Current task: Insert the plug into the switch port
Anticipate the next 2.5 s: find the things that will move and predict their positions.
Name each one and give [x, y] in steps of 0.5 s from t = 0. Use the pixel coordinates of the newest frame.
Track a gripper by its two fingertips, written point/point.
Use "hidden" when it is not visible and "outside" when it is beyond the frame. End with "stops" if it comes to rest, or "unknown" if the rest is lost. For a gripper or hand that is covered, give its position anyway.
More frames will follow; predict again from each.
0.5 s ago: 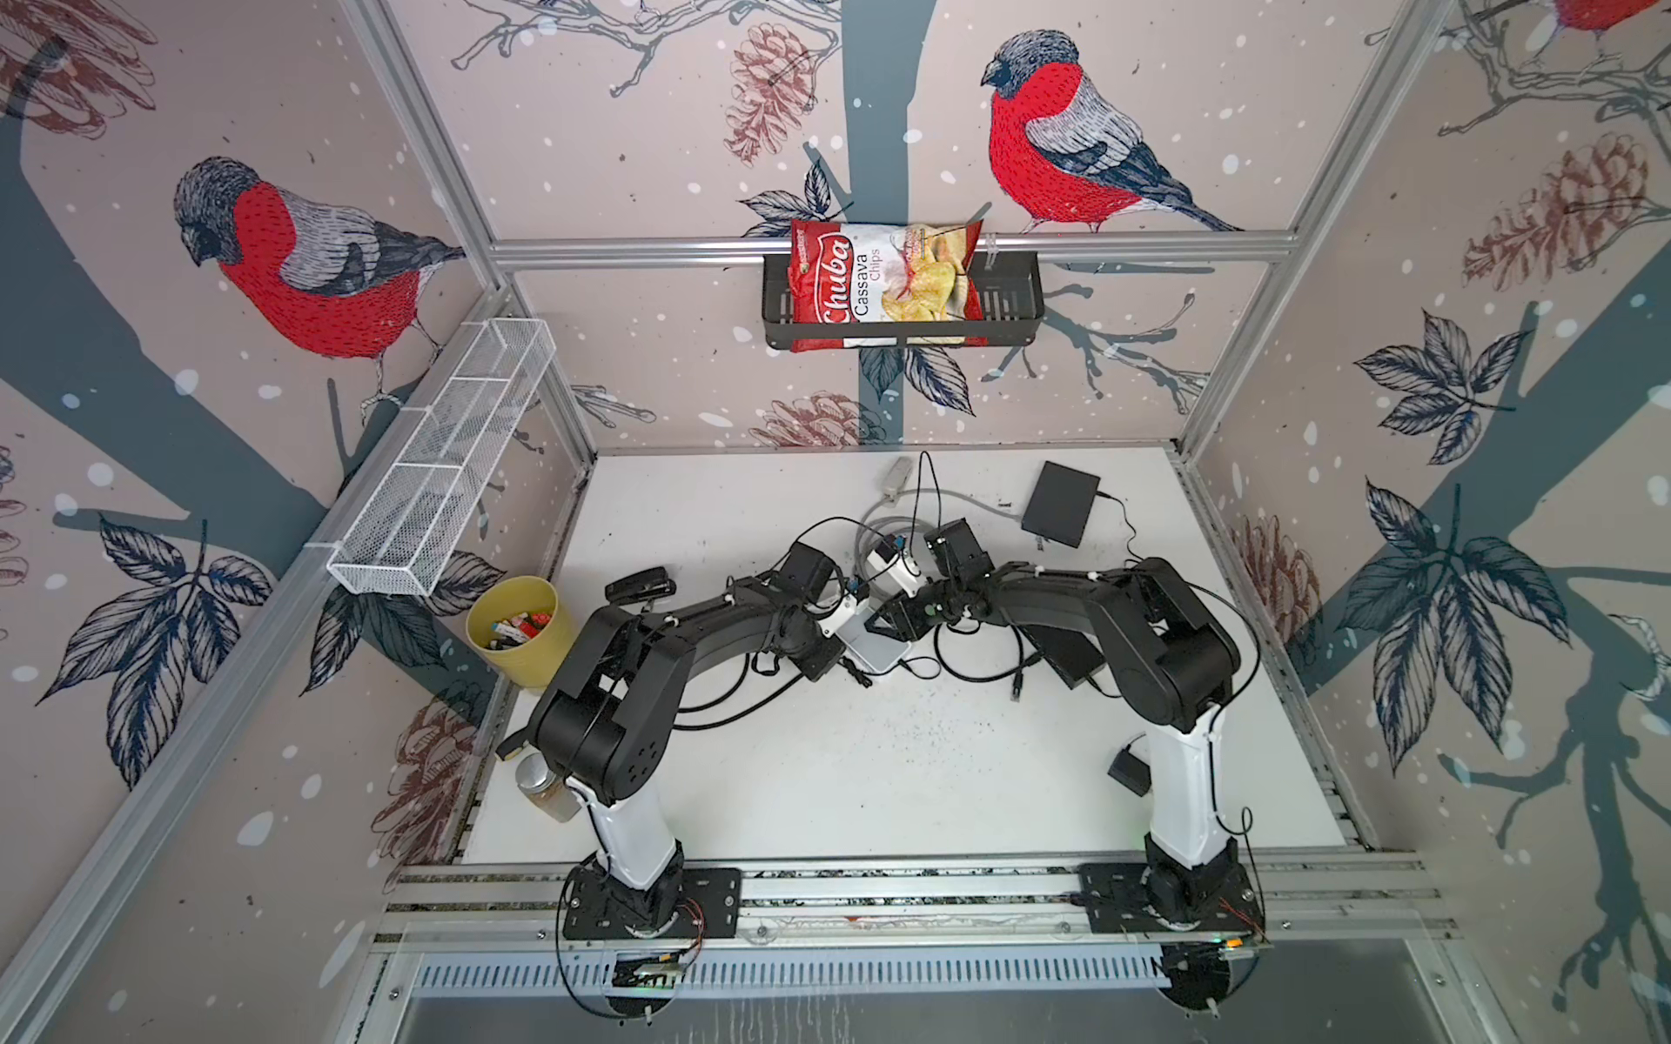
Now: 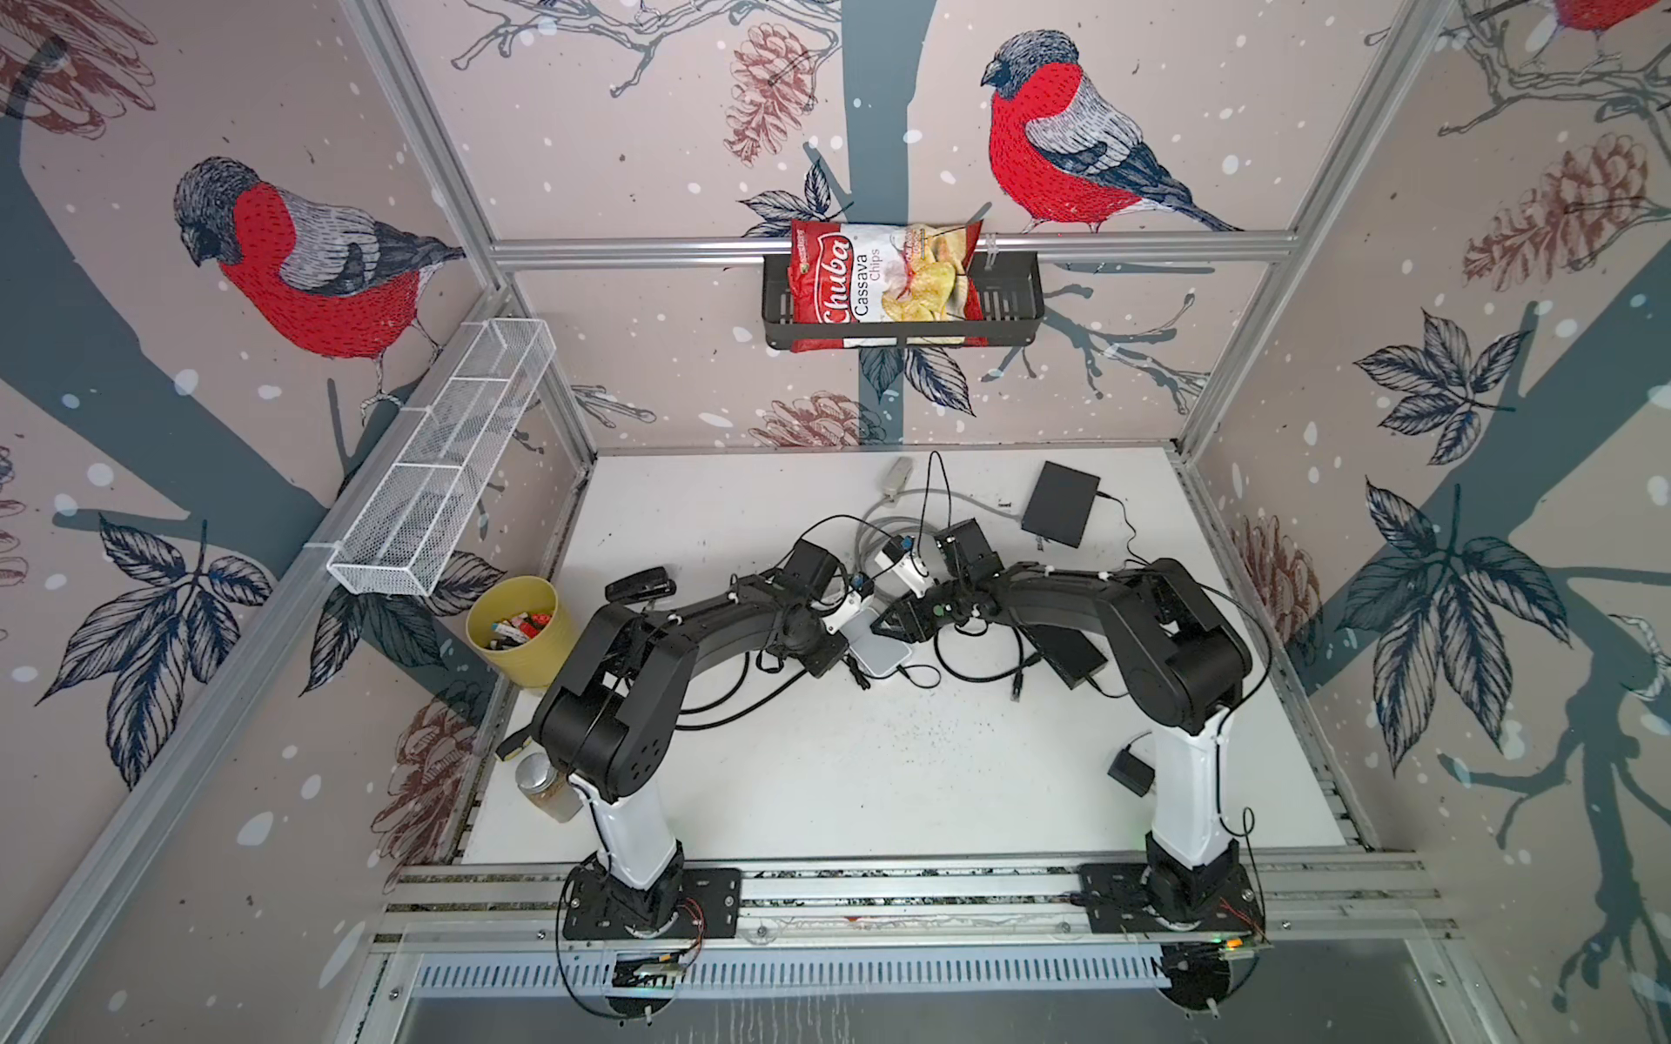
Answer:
robot's left gripper: [827, 647]/[835, 655] [807, 599]/[846, 643] [680, 575]/[745, 580] [648, 598]/[712, 593] stops
robot's right gripper: [872, 628]/[883, 620] [891, 617]/[921, 596] [1048, 563]/[1105, 565] [1100, 589]/[1163, 605] [1134, 584]/[1198, 606] [1132, 574]/[1196, 598]

